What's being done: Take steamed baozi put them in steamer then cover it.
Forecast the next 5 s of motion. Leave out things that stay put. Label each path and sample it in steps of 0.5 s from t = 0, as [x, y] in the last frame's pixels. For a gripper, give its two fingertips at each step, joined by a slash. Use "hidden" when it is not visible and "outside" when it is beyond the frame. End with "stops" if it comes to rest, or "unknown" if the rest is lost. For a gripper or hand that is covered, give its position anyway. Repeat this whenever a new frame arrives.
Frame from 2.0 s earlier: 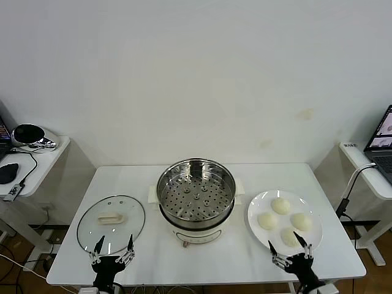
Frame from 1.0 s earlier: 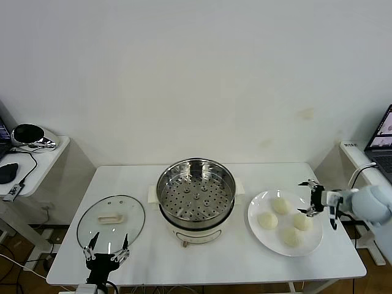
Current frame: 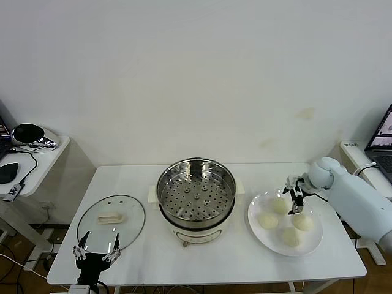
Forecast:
white steamed baozi: [281, 206] [281, 206] [281, 203] [279, 173] [237, 148] [205, 165] [197, 175] stops
robot's left gripper: [88, 230]/[117, 232] [87, 230]/[117, 232] [87, 229]/[116, 232] [87, 227]/[116, 229] [82, 226]/[112, 229] [79, 228]/[109, 230] [78, 228]/[108, 230] [78, 228]/[108, 230] [78, 227]/[108, 228] [79, 225]/[109, 228] [76, 229]/[106, 230]
robot's right gripper: [284, 195]/[288, 215] [280, 199]/[284, 215] [281, 197]/[285, 211] [276, 163]/[280, 178] [230, 142]/[238, 157] [197, 161]/[212, 172] [189, 172]/[205, 178] [185, 172]/[205, 176] [199, 153]/[218, 167] [256, 162]/[267, 184] [275, 192]/[284, 214]

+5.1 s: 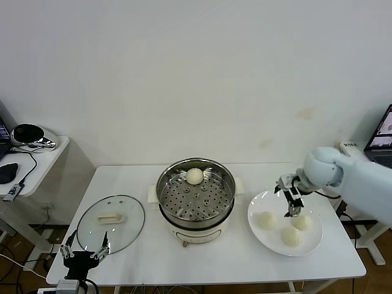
white steamed baozi: [268, 221] [268, 221] [269, 214] [271, 199] [262, 183] [215, 170] [185, 181] [174, 189] stops
robot's left gripper: [75, 229]/[105, 231] [71, 231]/[101, 232] [70, 230]/[101, 232] [70, 229]/[101, 230] [74, 223]/[104, 225] [71, 224]/[102, 226] [71, 223]/[101, 224] [69, 223]/[100, 224] [69, 223]/[99, 224] [72, 222]/[103, 224] [75, 225]/[105, 227]
robot's right gripper: [276, 196]/[284, 219] [269, 209]/[276, 230] [264, 212]/[271, 232] [268, 209]/[273, 225] [263, 170]/[267, 188] [210, 162]/[213, 180] [183, 174]/[184, 191] [174, 181]/[174, 198] [181, 174]/[182, 195] [232, 166]/[238, 188] [277, 193]/[285, 216]

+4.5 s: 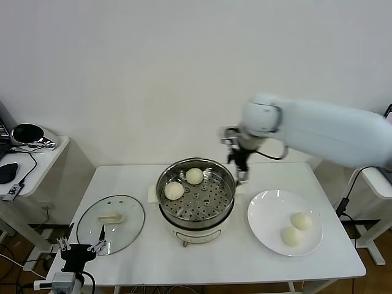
white steamed baozi: [292, 236] [292, 236] [292, 236] [291, 234] [291, 231] [291, 227] [270, 179] [226, 165] [199, 188] [194, 201] [192, 203]
robot's left gripper: [72, 222]/[103, 224] [75, 225]/[105, 227] [73, 227]/[104, 229] [72, 228]/[102, 230] [71, 228]/[101, 230] [71, 226]/[102, 228] [72, 226]/[102, 228] [67, 227]/[98, 228] [64, 228]/[95, 228] stops
robot's right gripper: [232, 166]/[238, 188] [277, 193]/[285, 216] [289, 215]/[298, 238] [290, 225]/[299, 248] [287, 228]/[295, 247] [288, 222]/[294, 239] [271, 174]/[277, 190] [217, 157]/[227, 173] [191, 186]/[207, 197] [185, 201]/[203, 208] [180, 203]/[202, 210]

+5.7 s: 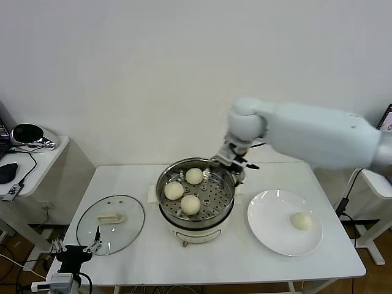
white steamed baozi: [301, 221] [301, 221] [301, 221] [301, 221] [301, 221] [301, 220] [296, 203] [269, 176] [229, 168] [211, 179] [209, 187]
robot's right gripper: [212, 175]/[233, 190] [267, 172]/[281, 193] [295, 193]/[304, 215] [303, 207]/[310, 228] [300, 212]/[307, 233] [300, 214]/[306, 231] [300, 205]/[305, 220] [273, 165]/[278, 182] [230, 159]/[234, 176] [212, 173]/[215, 189] [211, 181]/[213, 197]

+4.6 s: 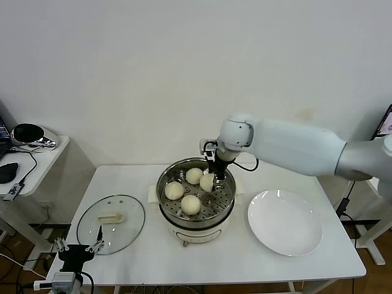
robot's left gripper: [69, 223]/[100, 224] [69, 222]/[99, 224] [68, 222]/[99, 223] [73, 219]/[103, 222] [79, 221]/[108, 224] [85, 221]/[113, 226] [90, 218]/[106, 232] [96, 210]/[104, 225] [102, 200]/[107, 215] [104, 195]/[107, 208] [108, 200]/[109, 204]
robot's right gripper: [211, 175]/[214, 191] [211, 182]/[213, 197] [214, 176]/[215, 197] [219, 173]/[217, 195] [226, 157]/[214, 177] [272, 168]/[249, 179] [343, 207]/[314, 206] [368, 226]/[336, 221] [374, 235]/[342, 229] [369, 239]/[338, 233] [364, 241]/[333, 236]

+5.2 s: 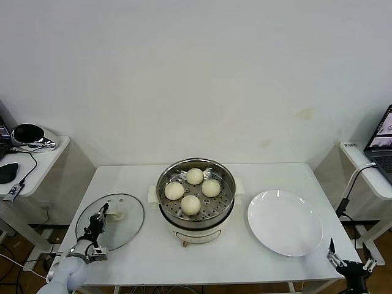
glass lid with cream handle: [110, 223] [109, 213] [109, 203] [134, 194] [169, 186] [191, 187] [196, 189] stops
robot's left gripper: [108, 202]/[108, 203] [94, 197]/[94, 199] [79, 179]/[80, 181] [127, 167]/[128, 169] [162, 158]/[163, 160] [187, 158]/[188, 160] [195, 161]/[195, 163] [195, 163]/[195, 165] [192, 160]/[193, 170] [176, 166]/[187, 185] [130, 209]/[156, 220]
robot's right gripper: [362, 241]/[331, 236] [353, 241]/[323, 237] [338, 238]/[309, 236] [324, 232]/[296, 233] [314, 233]/[287, 235] [312, 234]/[285, 237] [311, 236]/[284, 238] [310, 236]/[283, 239] [308, 236]/[281, 239] [306, 237]/[280, 240] [298, 239]/[272, 243]

